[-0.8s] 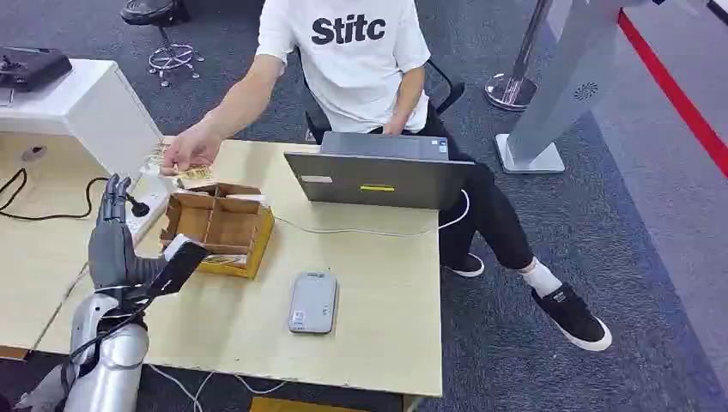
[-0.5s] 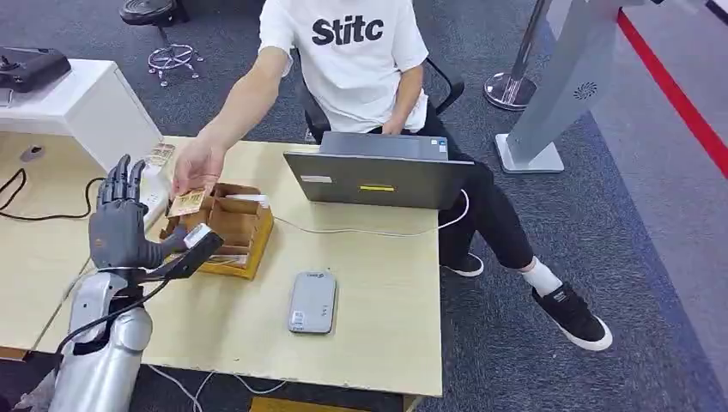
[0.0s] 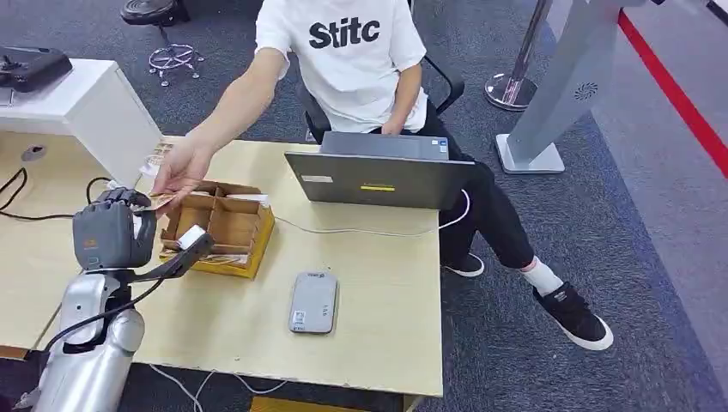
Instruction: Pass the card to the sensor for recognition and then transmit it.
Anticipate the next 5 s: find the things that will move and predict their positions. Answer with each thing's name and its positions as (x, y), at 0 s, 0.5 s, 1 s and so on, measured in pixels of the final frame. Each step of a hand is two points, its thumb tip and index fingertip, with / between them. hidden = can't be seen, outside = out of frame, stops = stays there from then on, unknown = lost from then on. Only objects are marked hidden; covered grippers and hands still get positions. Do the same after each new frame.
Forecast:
yellow printed card: (157, 203) (159, 204) (253, 230) (290, 255) (272, 244) (231, 191) (246, 154) (261, 126) (276, 135) (290, 144) (300, 149)
robot hand: (149, 213)/(148, 201) (163, 208)/(158, 199) (264, 241)/(263, 230) (301, 261)/(300, 250) (282, 246)/(280, 235) (234, 206)/(227, 187) (226, 205)/(214, 166) (220, 209)/(205, 154) (216, 235)/(210, 178) (213, 261)/(216, 202) (210, 278)/(218, 217)
human hand on the left: (155, 192)/(160, 207) (295, 90)/(299, 98) (376, 117)/(383, 133) (391, 123)/(398, 140) (377, 116)/(383, 126) (337, 108)/(341, 110) (285, 118)/(291, 122) (247, 127)/(253, 134) (262, 138)/(266, 146) (277, 148)/(280, 158) (269, 162)/(262, 171)
human hand on the right: (382, 133)/(388, 141) (379, 133)/(384, 141) (379, 124)/(375, 134) (379, 122)/(373, 133) (377, 125)/(374, 135) (374, 130)/(378, 139) stops

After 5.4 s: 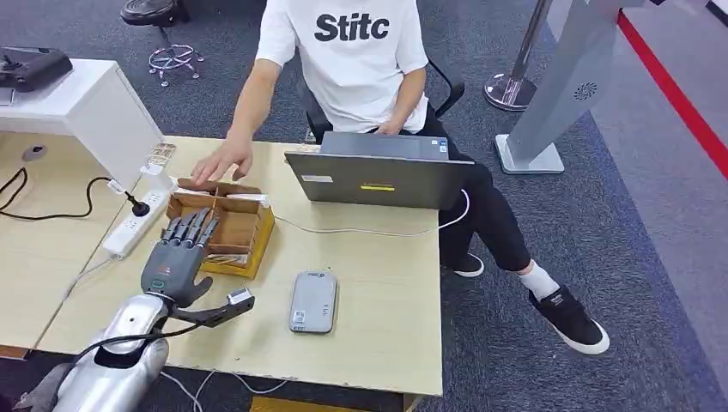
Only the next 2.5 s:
pale printed card: (224, 258) (215, 248) (206, 238) (177, 206) (160, 199) (254, 152)
robot hand: (209, 280)/(216, 220) (208, 263)/(210, 225) (206, 246)/(205, 230) (176, 212)/(172, 202) (163, 203)/(157, 194) (159, 219)/(89, 189)
human hand on the left: (235, 178)/(212, 182) (236, 179)/(214, 185) (236, 180)/(216, 188) (229, 173)/(206, 183) (217, 181)/(184, 186) (258, 144)/(250, 152)

